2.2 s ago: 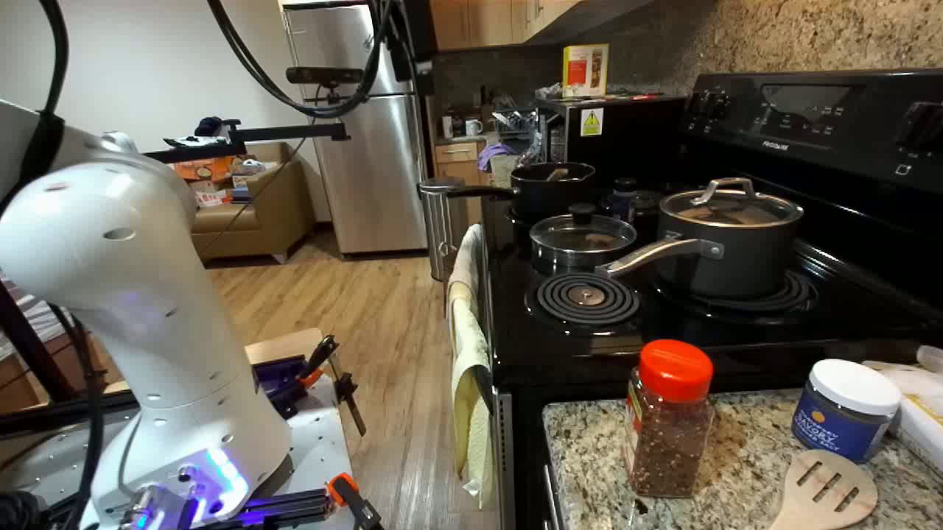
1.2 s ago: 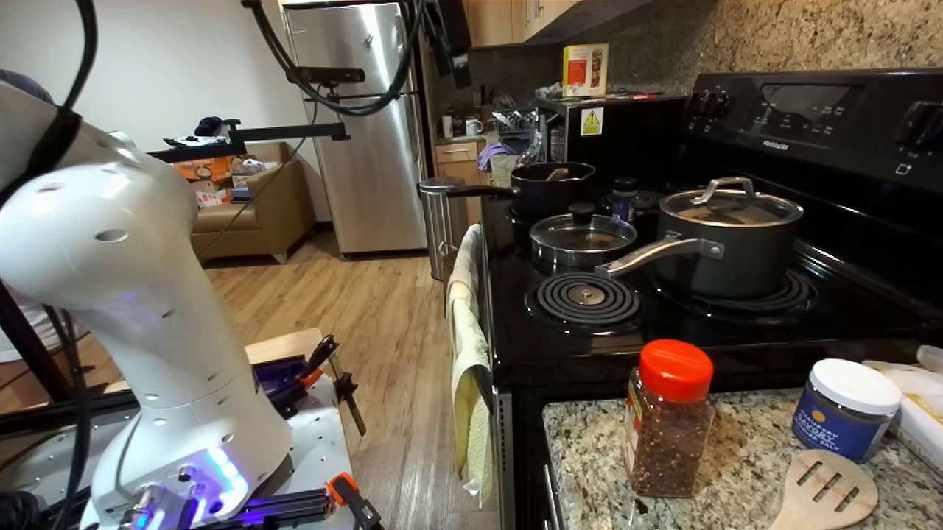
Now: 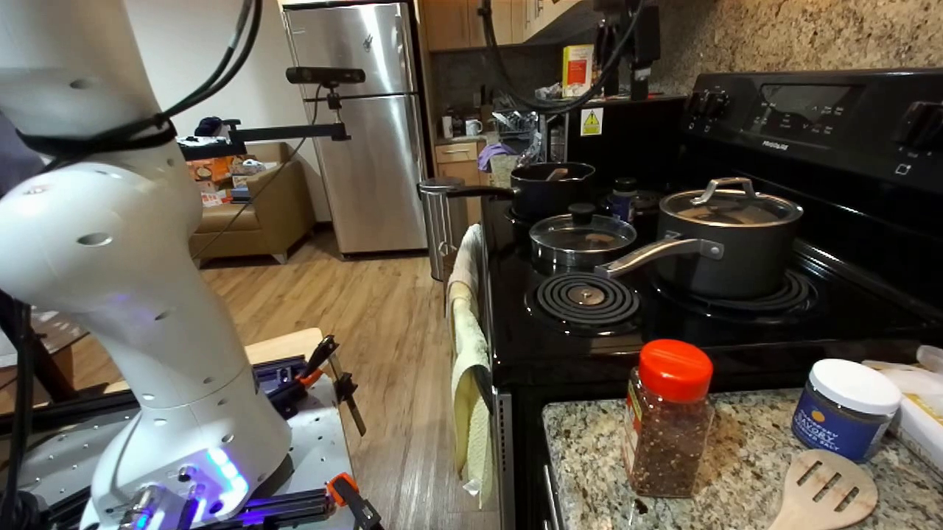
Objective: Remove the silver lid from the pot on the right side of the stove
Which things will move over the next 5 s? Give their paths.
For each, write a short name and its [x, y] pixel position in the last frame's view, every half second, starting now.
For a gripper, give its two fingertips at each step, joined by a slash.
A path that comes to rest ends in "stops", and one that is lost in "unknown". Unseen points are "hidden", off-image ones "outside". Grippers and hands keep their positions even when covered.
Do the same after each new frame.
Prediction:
gripper: [639, 100]/[614, 97] [647, 110]/[622, 105] [684, 120]/[661, 114] [723, 137]/[699, 130] [723, 137]/[699, 130] [722, 136]/[700, 126] [736, 131]/[711, 122] [740, 131]/[713, 125] [737, 133]/[711, 126] [738, 134]/[712, 127] [740, 168]/[715, 158]

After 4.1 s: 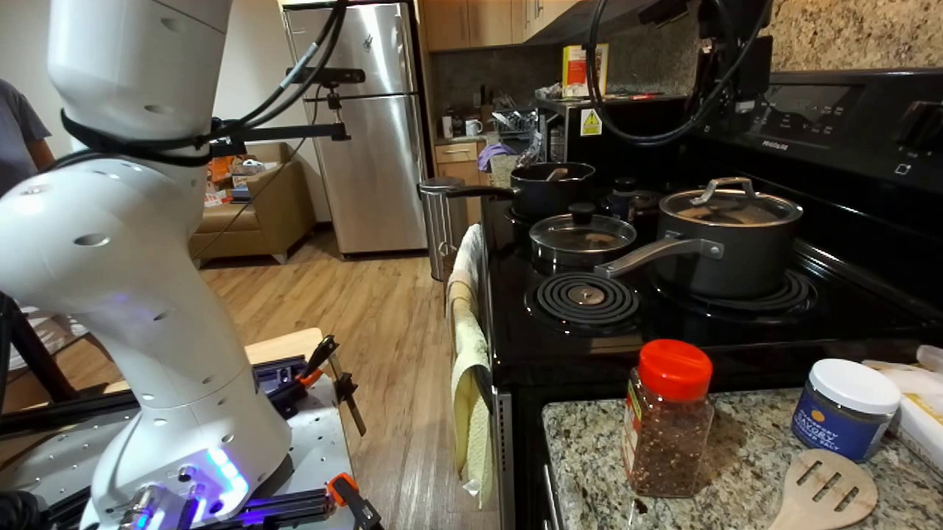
silver-rimmed glass lid with metal handle: [731, 205] [731, 205] [731, 205] [731, 205] [732, 206] [735, 196] [738, 185] [711, 189] [680, 194] [651, 199] [651, 198]
gripper: [737, 133]/[711, 126] [739, 138]/[713, 131] [740, 179]/[715, 168] [744, 200]/[723, 188] [734, 204]/[725, 198] [731, 201]/[725, 198] [736, 184]/[731, 181] [719, 159]/[713, 157] [675, 176]/[668, 174] [653, 194]/[646, 192] [653, 194]/[646, 192]

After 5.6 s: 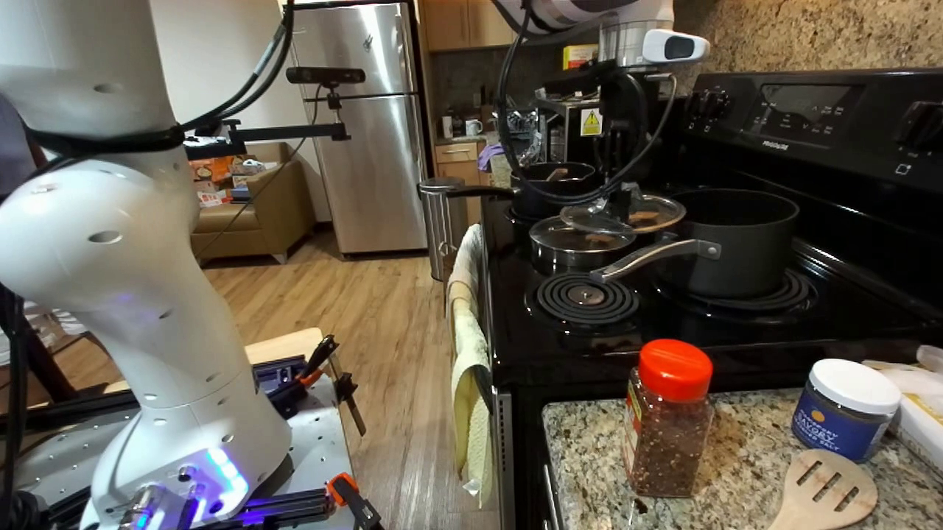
silver-rimmed glass lid with metal handle: [623, 211] [585, 233] [570, 247] [580, 276] [597, 294] [600, 295] [595, 296] [591, 296] stops
gripper: [623, 206]/[617, 203] [583, 229]/[577, 225] [566, 239]/[560, 235] [580, 278]/[575, 273] [604, 289]/[598, 284] [604, 290]/[599, 285] [600, 291]/[595, 286] [591, 293]/[584, 285] [590, 293]/[573, 274] [579, 255]/[557, 236] [570, 189]/[548, 176]

